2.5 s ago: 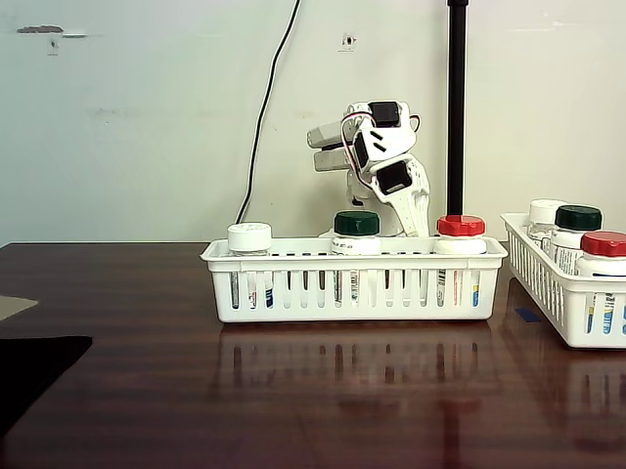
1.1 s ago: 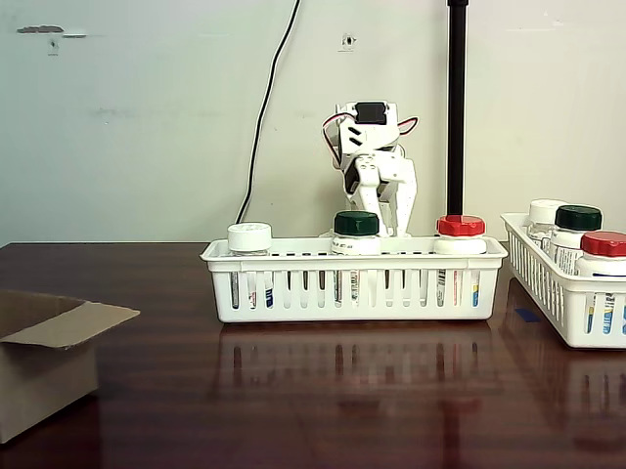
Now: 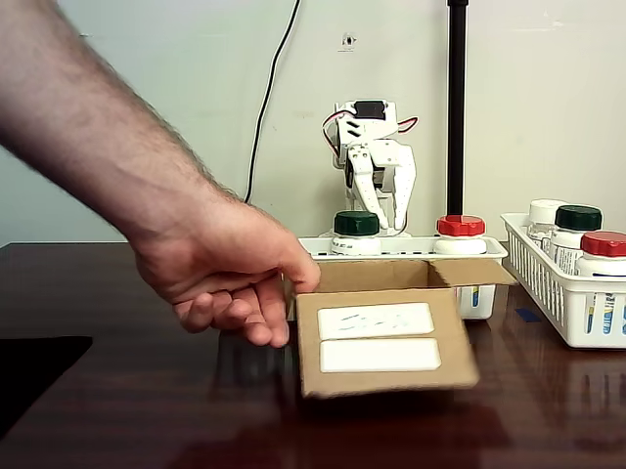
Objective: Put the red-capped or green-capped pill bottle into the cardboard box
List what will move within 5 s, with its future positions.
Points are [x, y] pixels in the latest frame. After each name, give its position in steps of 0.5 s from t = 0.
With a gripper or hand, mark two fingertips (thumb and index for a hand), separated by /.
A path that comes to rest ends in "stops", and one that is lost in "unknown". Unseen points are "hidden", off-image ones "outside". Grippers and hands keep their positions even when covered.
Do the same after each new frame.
red-capped pill bottle: [460, 264] [460, 264] [460, 264] [460, 264] [460, 264] [447, 246] [393, 188] [370, 258] [356, 300] stops
green-capped pill bottle: [575, 254] [575, 254] [575, 254] [575, 254] [575, 254] [575, 254] [573, 254] [565, 253] stops
white robot gripper: [385, 228]/[398, 229] [400, 174]/[415, 175] [464, 101]/[499, 103] [541, 132]/[582, 137] [554, 188]/[590, 190] [560, 212]/[595, 212] [577, 210]/[611, 211] [581, 197]/[604, 199] [577, 183]/[592, 184] [554, 179]/[578, 184] [537, 195]/[574, 202]
human hand: [304, 290]/[282, 342] outside outside [128, 184]/[105, 201] [396, 215]/[420, 192] [441, 229]/[450, 199] [375, 171]/[396, 135] [350, 242]/[381, 206] [335, 285]/[373, 248] [331, 286]/[371, 248] [328, 286]/[369, 248]

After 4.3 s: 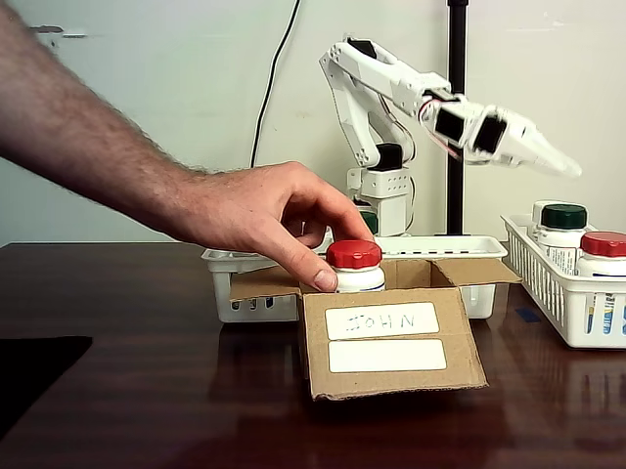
cardboard box: [381, 329] [381, 329] [381, 329] [381, 329] [381, 329] [381, 329] [381, 329] [381, 329] [381, 329] [346, 324] [89, 298]
red-capped pill bottle: [356, 300] [356, 300] [356, 300] [356, 300] [356, 299] [356, 298] [356, 298] [356, 298] [351, 300] [321, 294] hidden
green-capped pill bottle: [561, 252] [560, 252] [559, 252] [558, 253] [559, 241] [560, 197] [494, 184] [433, 191] [408, 256] [377, 273] [92, 255]
white robot gripper: [567, 172]/[580, 174] [533, 189]/[574, 198] [542, 204]/[573, 207] [550, 219]/[573, 216] [561, 215]/[575, 208] [570, 167]/[581, 163] [494, 149]/[524, 156] [423, 154]/[471, 168] [390, 223]/[445, 235] [349, 199]/[431, 221] [348, 154]/[435, 176]
human hand: [334, 285]/[373, 248] [328, 287]/[368, 248] [329, 285]/[372, 249] [331, 283]/[375, 249] [336, 280]/[378, 249] [343, 277]/[379, 248] outside outside [229, 246]/[226, 313] [249, 256]/[235, 319] outside

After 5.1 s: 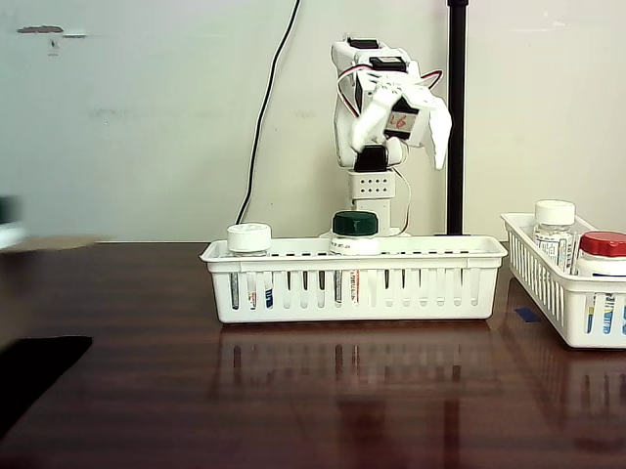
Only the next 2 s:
white robot gripper: [355, 149]/[438, 169] [401, 209]/[415, 211] [421, 239]/[432, 238] [429, 242]/[439, 240] [438, 244]/[446, 242]

